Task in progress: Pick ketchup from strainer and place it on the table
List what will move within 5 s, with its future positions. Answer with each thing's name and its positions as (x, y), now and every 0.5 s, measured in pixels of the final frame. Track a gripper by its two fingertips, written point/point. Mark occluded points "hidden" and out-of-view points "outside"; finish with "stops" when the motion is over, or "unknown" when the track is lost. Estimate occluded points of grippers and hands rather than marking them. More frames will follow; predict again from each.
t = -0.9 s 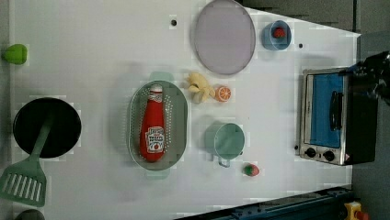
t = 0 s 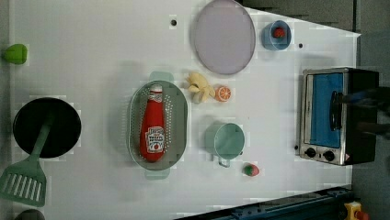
red ketchup bottle: (153, 126) (153, 126) (153, 126) (153, 126) (153, 126) (153, 126) (154, 125) (162, 124) (180, 115) (220, 95) (281, 70)
black robot gripper: (338, 98)/(357, 126) (264, 124)/(281, 144) (189, 149)/(204, 161) (154, 159)/(170, 167) (145, 160)/(165, 164) (137, 158)/(161, 160) (139, 149)/(163, 150) (146, 147)/(170, 149) (158, 139)/(183, 144) (196, 119)/(223, 125) (259, 88)/(284, 94)

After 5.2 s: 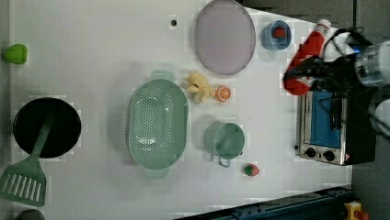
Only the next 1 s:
red ketchup bottle: (306, 60) (319, 71) (280, 89)
black robot gripper: (285, 75)/(308, 81) (299, 85)/(321, 92) (264, 102)/(282, 108)

